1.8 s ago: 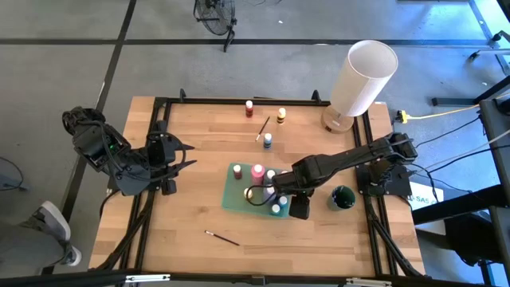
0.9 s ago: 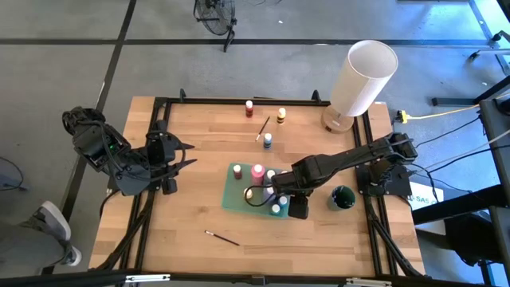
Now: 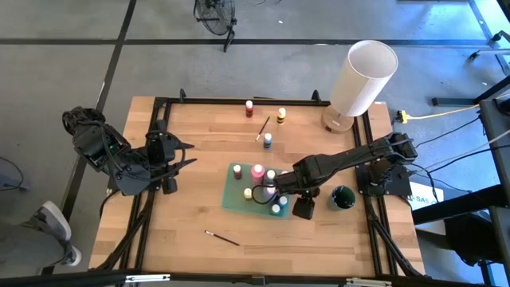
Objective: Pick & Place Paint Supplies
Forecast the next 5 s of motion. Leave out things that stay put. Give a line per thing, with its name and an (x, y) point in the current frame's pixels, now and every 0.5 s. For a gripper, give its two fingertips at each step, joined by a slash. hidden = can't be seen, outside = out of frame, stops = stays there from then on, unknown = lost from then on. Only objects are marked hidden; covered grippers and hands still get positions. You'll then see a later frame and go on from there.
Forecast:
robot's left gripper: (195, 147)/(197, 159) (200, 153)/(202, 164) (194, 181)/(192, 193) (190, 204)/(188, 215) (202, 229)/(200, 239) (209, 237)/(207, 246) (207, 234)/(205, 243) (203, 230)/(201, 236) (205, 224)/(203, 228) (208, 228)/(207, 232) (208, 228)/(207, 232)
robot's right gripper: (306, 205)/(309, 194) (308, 207)/(312, 194) (312, 189)/(317, 175) (315, 185)/(315, 167) (332, 226)/(323, 206) (340, 234)/(331, 213) (335, 241)/(326, 220) (318, 224)/(314, 203) (314, 223)/(309, 203) (319, 232)/(312, 212) (322, 235)/(314, 215)

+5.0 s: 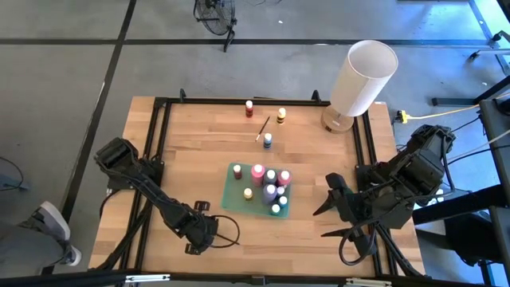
black-handled paintbrush: (222, 238) (222, 238) (223, 236) (223, 234) (213, 228) (233, 206) (240, 183) (247, 147) (257, 136) (271, 145) (285, 153)
robot's left gripper: (208, 228)/(207, 232) (207, 228)/(206, 232) (206, 230)/(206, 232) (205, 232)/(205, 232) (195, 224)/(195, 224) (211, 199)/(211, 199) (221, 179)/(221, 179) (224, 136)/(224, 136) (236, 122)/(236, 122) (260, 137)/(260, 137) (272, 138)/(272, 138)
robot's right gripper: (322, 235)/(314, 215) (322, 235)/(314, 215) (322, 234)/(315, 214) (323, 240)/(314, 219) (328, 252)/(316, 231) (309, 226)/(303, 207) (295, 194)/(294, 175) (315, 160)/(317, 148) (300, 147)/(305, 140) (296, 137)/(302, 130) (288, 147)/(292, 138)

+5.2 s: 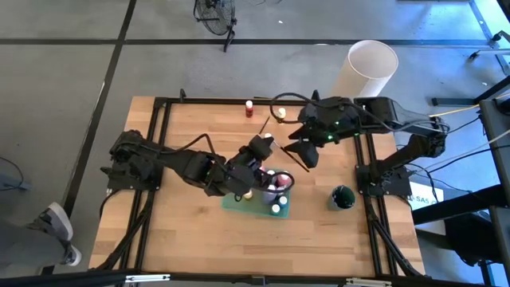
black-handled paintbrush: (291, 156) (292, 157) (293, 157) (292, 156) (291, 155) (291, 155) (292, 155) (302, 156) (320, 158) (338, 160) hidden
robot's left gripper: (272, 138)/(272, 138) (273, 139)/(273, 139) (274, 138)/(274, 138) (275, 137)/(275, 137) (275, 137)/(275, 137) (276, 139)/(275, 139) (275, 139)/(275, 139) (276, 139)/(276, 139) (271, 122)/(270, 127) (256, 103)/(256, 110) (250, 97)/(251, 105)
robot's right gripper: (285, 148)/(289, 138) (290, 144)/(293, 134) (282, 148)/(284, 138) (275, 152)/(278, 142) (278, 155)/(281, 145) (279, 153)/(280, 146) (280, 150)/(280, 148) (280, 150)/(280, 149) (287, 150)/(287, 148) (327, 157)/(327, 156) (343, 160)/(343, 159)

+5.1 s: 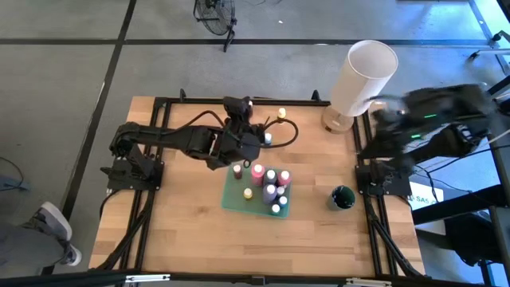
robot's left gripper: (249, 97)/(250, 104) (244, 98)/(245, 106) (241, 105)/(241, 113) (249, 121)/(248, 130) (263, 132)/(263, 142) (277, 138)/(278, 148) (298, 145)/(299, 156) (301, 152)/(301, 163) (305, 148)/(305, 158) stops
robot's right gripper: (356, 158)/(356, 156) (417, 141)/(416, 139) (387, 167)/(386, 166) (373, 183)/(371, 182) (355, 187)/(354, 186) (343, 195)/(342, 194) (337, 197)/(336, 196) stops

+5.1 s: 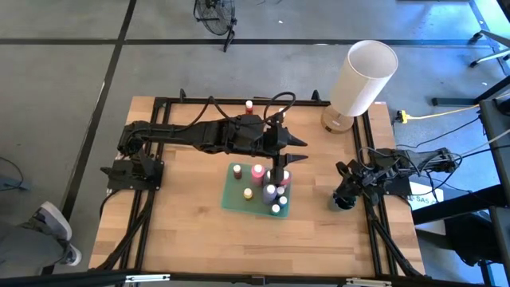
robot's left gripper: (307, 146)/(307, 156) (307, 146)/(307, 156) (307, 147)/(307, 158) (307, 150)/(307, 161) (302, 154)/(302, 165) (301, 154)/(301, 164) (301, 154)/(301, 165) (301, 154)/(301, 165) (300, 155)/(299, 165) (299, 155)/(298, 166) (291, 159)/(289, 170)
robot's right gripper: (336, 197)/(334, 195) (336, 197)/(334, 196) (338, 200)/(336, 197) (346, 203)/(338, 197) (365, 198)/(353, 192) stops

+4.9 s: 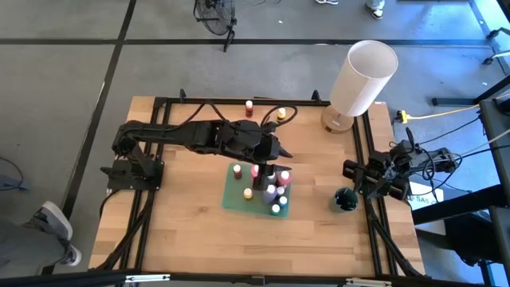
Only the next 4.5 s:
robot's left gripper: (292, 159)/(290, 169) (291, 159)/(289, 169) (289, 159)/(288, 169) (286, 151)/(286, 161) (282, 149)/(282, 159) (279, 150)/(279, 160) (272, 142)/(272, 152) (248, 115)/(250, 126) (245, 112)/(246, 123) (243, 102)/(245, 118)
robot's right gripper: (365, 198)/(354, 192) (363, 199)/(351, 193) (363, 198)/(351, 193) (363, 198)/(351, 193) (366, 203)/(354, 199) (381, 216)/(368, 214) (343, 170)/(336, 164) (382, 168)/(371, 158) (392, 159)/(381, 147) (407, 153)/(394, 141)

